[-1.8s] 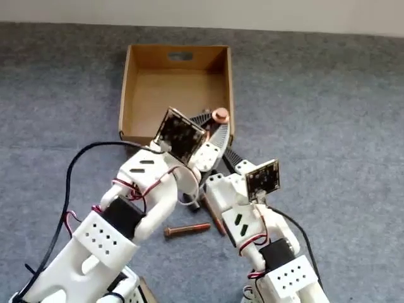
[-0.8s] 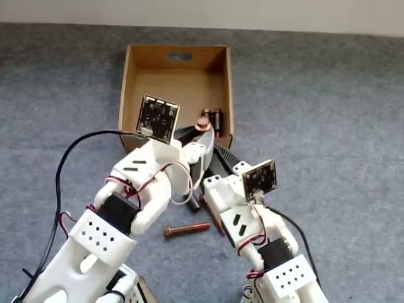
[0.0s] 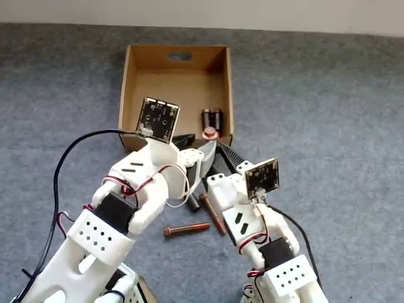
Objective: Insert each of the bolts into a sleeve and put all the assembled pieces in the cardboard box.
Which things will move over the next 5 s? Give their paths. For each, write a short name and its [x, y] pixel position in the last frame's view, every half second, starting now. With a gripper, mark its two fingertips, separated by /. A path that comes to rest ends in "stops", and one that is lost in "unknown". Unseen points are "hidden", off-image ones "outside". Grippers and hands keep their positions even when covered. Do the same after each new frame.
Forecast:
copper bolt: [210, 143] [211, 148] [213, 152] [205, 133] [196, 111] [194, 109] [194, 120] [195, 124] stops
black sleeve: hidden hidden [213, 154] [205, 132] [196, 109] hidden [194, 123] stops
left gripper: [194, 136]/[215, 140] [140, 157]/[155, 160] [85, 179]/[94, 180] [76, 194]/[83, 195] [80, 206]/[86, 206] [86, 208]/[93, 208] stops
right gripper: [204, 149]/[218, 143] [204, 151]/[220, 146] [204, 153]/[221, 148] [196, 133]/[212, 129] [189, 111]/[203, 108] [188, 107]/[201, 106] [188, 118]/[200, 116] [187, 122]/[201, 121] [206, 108]/[222, 107] [215, 106]/[232, 104] [205, 134]/[223, 129]

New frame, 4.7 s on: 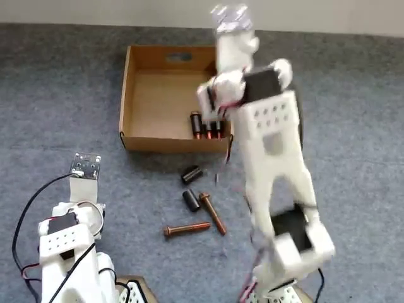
copper bolt: [213, 214] hidden hidden [209, 211] [209, 207] [209, 204] stops
right gripper: [213, 111]/[230, 108] [201, 150]/[218, 143] [189, 189]/[206, 178] [183, 206]/[201, 194] [182, 203]/[199, 192] [183, 200]/[197, 191] [194, 195]/[205, 189] [235, 187]/[247, 183] [250, 200]/[262, 198] [253, 194]/[265, 191] [255, 189]/[267, 185]

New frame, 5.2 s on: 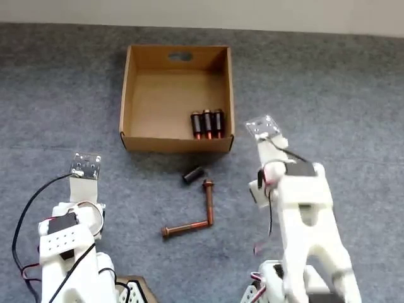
copper bolt: [184, 228] [184, 228] [184, 228] [184, 228] [184, 228] [184, 228] [184, 229] [169, 223] [142, 214] [138, 219] [138, 222]
left gripper: [86, 208]/[93, 208] [109, 209]/[116, 215] [131, 210]/[140, 222] [153, 213]/[163, 229] [164, 217]/[174, 235] [169, 219]/[176, 237] [173, 223]/[178, 237] [159, 221]/[161, 229] [133, 211]/[133, 219] [128, 200]/[133, 214] [126, 202]/[139, 217]
right gripper: [256, 186]/[268, 182] [255, 189]/[269, 186] [255, 192]/[271, 191] [255, 194]/[271, 194] stops

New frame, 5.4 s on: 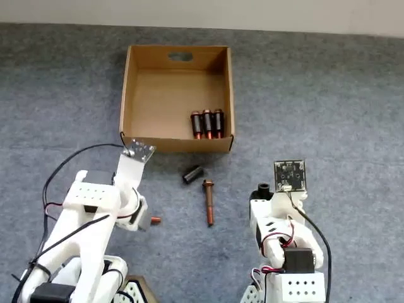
copper bolt: [138, 221] [135, 204] [136, 206] [139, 217] [138, 215] [136, 206] [135, 196] [135, 194] [135, 196] [134, 198] [130, 199]
left gripper: [125, 213]/[145, 226] [121, 200]/[141, 201] [119, 200]/[138, 197] [117, 203]/[137, 203] [111, 208]/[126, 223] [106, 200]/[117, 212] [109, 184]/[120, 189] [114, 191]/[133, 190] [118, 195]/[138, 191] [121, 196]/[140, 191] [121, 193]/[139, 191]

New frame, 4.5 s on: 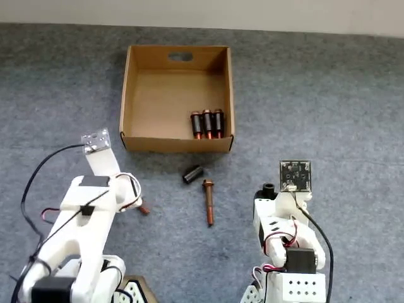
black sleeve: [268, 191] [268, 191] [268, 191] [268, 191] [268, 191] [255, 190] [225, 186] [193, 168] [186, 159] stops
copper bolt: [134, 198] [130, 199] [126, 201] [132, 198] [134, 198] [134, 193] [126, 182] [129, 148] [152, 130] [174, 128] [179, 134]
left gripper: [121, 196]/[140, 191] [121, 193]/[139, 191] [121, 191]/[137, 191] [128, 189]/[140, 191] [131, 187]/[142, 188] [130, 182]/[141, 184] [122, 171]/[132, 173] [119, 139]/[133, 139] [137, 123]/[156, 121] [158, 119]/[177, 117] [165, 124]/[184, 122]
right gripper: [259, 193]/[276, 194] [259, 193]/[276, 194] [259, 193]/[276, 194] [259, 193]/[276, 194] [259, 193]/[276, 194] [247, 192]/[263, 192] [217, 190]/[232, 185] [184, 170]/[200, 162] [177, 160]/[193, 151] stops

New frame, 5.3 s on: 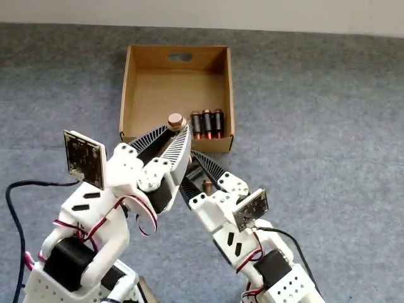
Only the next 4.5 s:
black sleeve: [187, 160] hidden hidden hidden [184, 156] [181, 130] [178, 104] [174, 95] [172, 105] hidden
copper bolt: [182, 138] [186, 139] [186, 148] [186, 155] [184, 155] [181, 131] [179, 106] [175, 97] [176, 111] [185, 119]
left gripper: [169, 127]/[187, 126] [177, 129]/[194, 131] [177, 140]/[194, 143] [133, 150]/[149, 150] [99, 160]/[113, 159] [100, 174]/[111, 173] [100, 187]/[110, 187] [102, 194]/[109, 196] stops
right gripper: [178, 161]/[194, 152] [177, 160]/[193, 152] [177, 160]/[193, 152] [177, 160]/[193, 152] [175, 156]/[192, 148] [172, 132]/[189, 125] [168, 108]/[186, 102] [166, 99]/[182, 94] [170, 109]/[183, 106] [178, 117]/[191, 115]

